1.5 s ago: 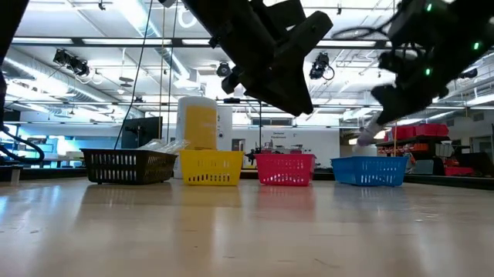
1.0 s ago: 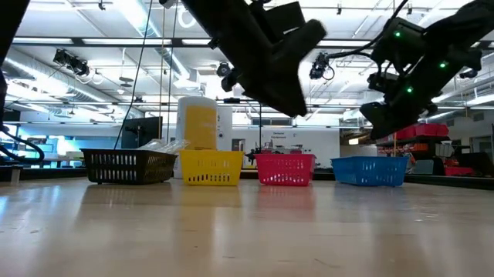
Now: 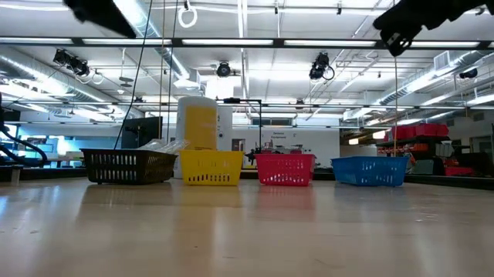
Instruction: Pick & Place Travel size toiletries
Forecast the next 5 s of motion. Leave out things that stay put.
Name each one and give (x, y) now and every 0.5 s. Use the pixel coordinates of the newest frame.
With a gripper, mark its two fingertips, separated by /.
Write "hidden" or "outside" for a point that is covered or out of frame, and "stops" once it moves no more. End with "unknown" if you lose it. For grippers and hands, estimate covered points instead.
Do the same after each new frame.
robot's left gripper: (137, 34)/(137, 34) (119, 27)/(119, 27) (113, 18)/(113, 18) (122, 43)/(122, 43) (130, 69)/(130, 69) (130, 69)/(130, 68) (127, 62)/(127, 62) (120, 53)/(119, 52) stops
robot's right gripper: (374, 26)/(373, 27) outside (427, 15)/(427, 15) (446, 20)/(446, 20) (451, 28)/(451, 28) (429, 40)/(428, 40) (405, 50)/(405, 50) (392, 66)/(392, 66) stops

